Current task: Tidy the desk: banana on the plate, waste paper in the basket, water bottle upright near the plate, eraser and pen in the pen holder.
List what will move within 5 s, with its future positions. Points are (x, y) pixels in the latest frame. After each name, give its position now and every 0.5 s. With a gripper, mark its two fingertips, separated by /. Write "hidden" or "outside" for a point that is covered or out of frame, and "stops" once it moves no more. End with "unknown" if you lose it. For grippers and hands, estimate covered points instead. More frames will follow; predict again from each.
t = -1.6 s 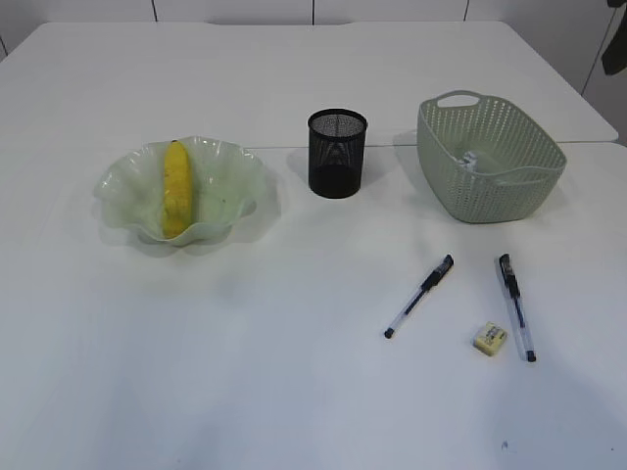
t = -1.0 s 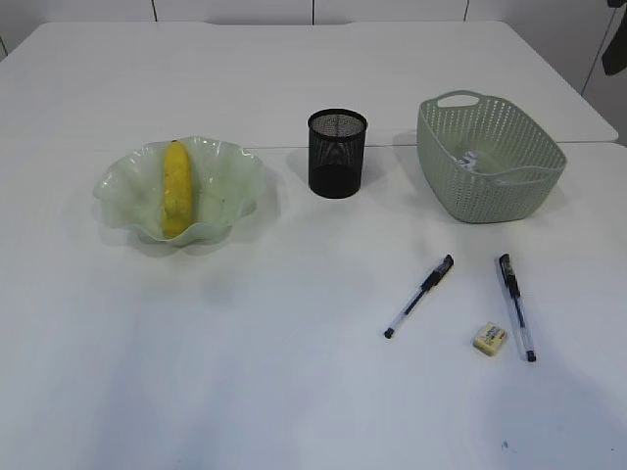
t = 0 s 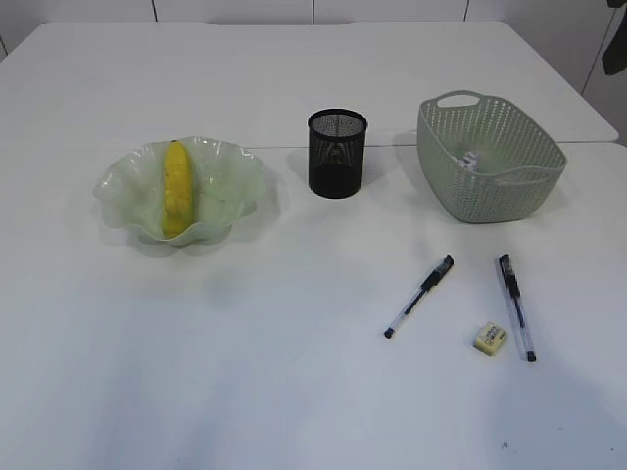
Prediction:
clear water bottle with green label: hidden hidden hidden hidden hidden hidden hidden hidden (6, 88) (25, 80) (93, 78)
robot's left gripper: outside outside outside outside outside outside outside outside outside/(6, 20) (4, 14)/(49, 18) (113, 19)/(155, 33)
robot's right gripper: (608, 66)/outside (608, 66)/outside (608, 66)/outside (608, 66)/outside (608, 66)/outside (608, 66)/outside (608, 63)/outside (613, 61)/outside (614, 59)/outside stops

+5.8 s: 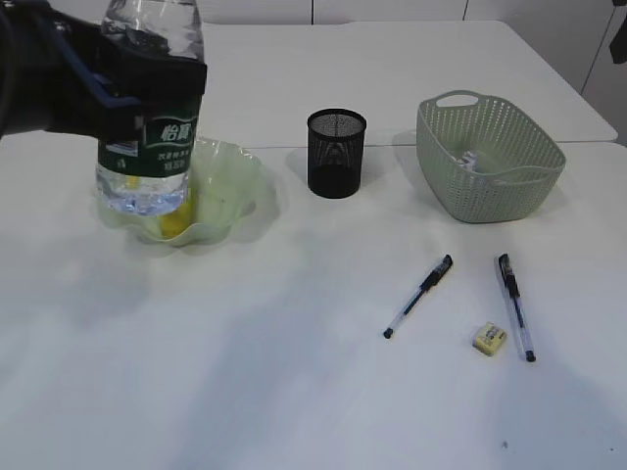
clear water bottle with green label: (151, 90) (155, 114) (152, 134) (139, 141) (126, 149) (136, 171) (141, 189) (137, 194) (138, 195) (142, 200) (150, 213)
robot's left gripper: (156, 54)/(191, 71) (159, 85)/(189, 100) (157, 114)/(183, 129) (149, 123)/(173, 140) (138, 129)/(161, 146) (150, 156)/(172, 172) (158, 177)/(179, 193) (137, 170)/(159, 182) (143, 179)/(166, 188) (148, 181)/(170, 191) (153, 188)/(174, 199)
robot's right gripper: (615, 55)/outside (616, 51)/outside (618, 50)/outside (620, 50)/outside (621, 50)/outside (621, 50)/outside (622, 47)/outside (618, 23)/outside (617, 8)/outside outside outside

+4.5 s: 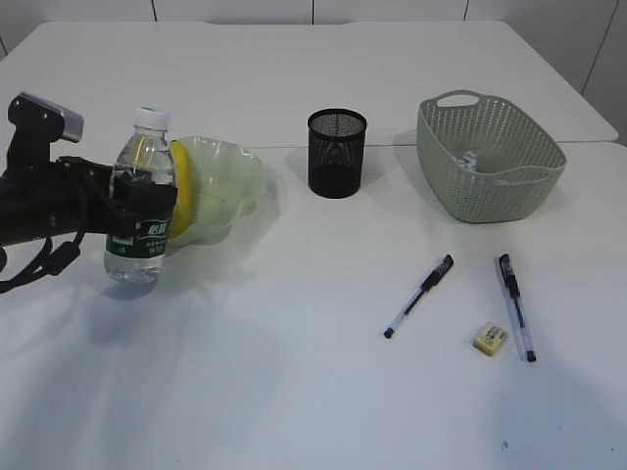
clear water bottle with green label: (142, 200) (149, 213) (153, 221) (137, 225) (104, 229) (75, 222) (38, 216) (24, 213) (38, 207) (47, 199) (41, 194)
robot's left gripper: (147, 180)/(169, 190) (152, 188)/(174, 199) (157, 198)/(178, 208) (140, 203)/(163, 210) (112, 212)/(137, 219) (82, 202)/(110, 208) (12, 198)/(45, 196) (12, 199)/(46, 197) (31, 194)/(63, 194) (36, 183)/(68, 184) (28, 181)/(60, 182)

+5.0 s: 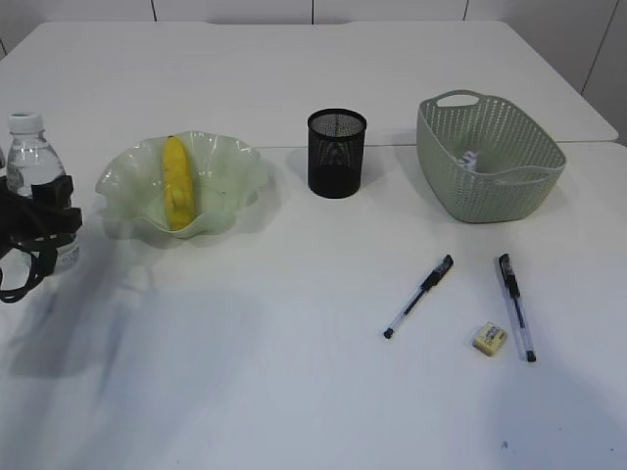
clear water bottle with green label: (41, 195) (40, 188) (39, 182) (41, 187) (42, 190) (34, 189) (30, 190) (38, 192) (45, 183) stops
robot's left gripper: (29, 180)/(61, 182) (27, 163)/(59, 165) (27, 163)/(59, 165) (28, 167)/(61, 169) (31, 173)/(63, 174) (23, 173)/(56, 174) (18, 174)/(51, 173) (23, 175)/(56, 174) (31, 156)/(63, 156) (37, 164)/(69, 164) (33, 167)/(66, 167)

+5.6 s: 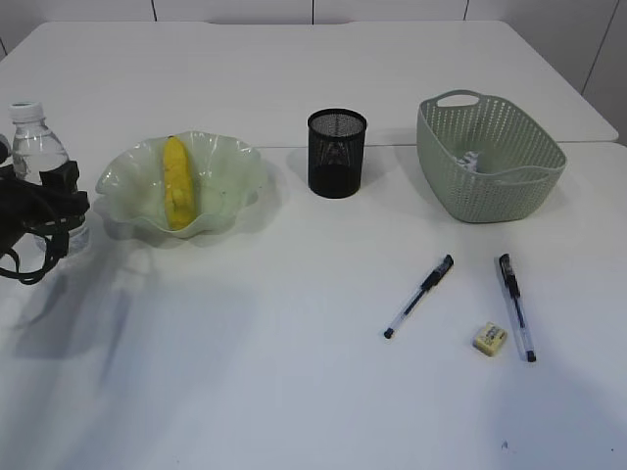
robot's left gripper: (32, 166)/(66, 166) (32, 166)/(67, 166) (29, 167)/(65, 166) (26, 167)/(62, 166) (27, 166)/(62, 165) (27, 167)/(64, 166) (27, 167)/(64, 166) (28, 166)/(65, 166) (29, 166)/(65, 166) (39, 158)/(75, 159) (41, 154)/(77, 156)

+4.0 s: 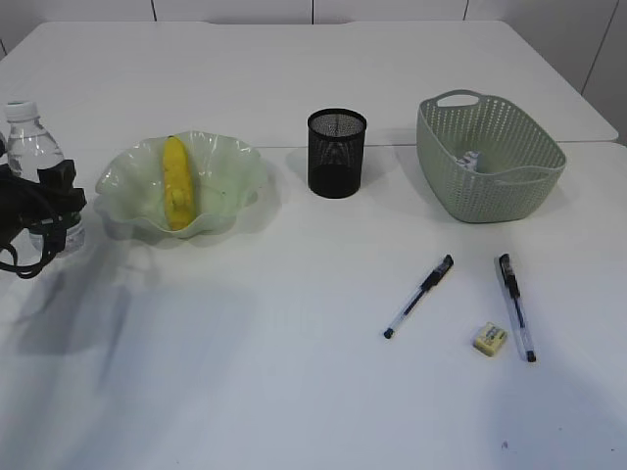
clear water bottle with green label: (41, 180) (44, 175) (48, 171) (51, 166) (50, 166) (51, 167) (52, 169) stops
robot's left gripper: (29, 166)/(65, 166) (39, 158)/(75, 159) (41, 154)/(77, 156) (37, 149)/(74, 151) (36, 149)/(72, 151) (36, 151)/(73, 153) (38, 154)/(75, 155) stops

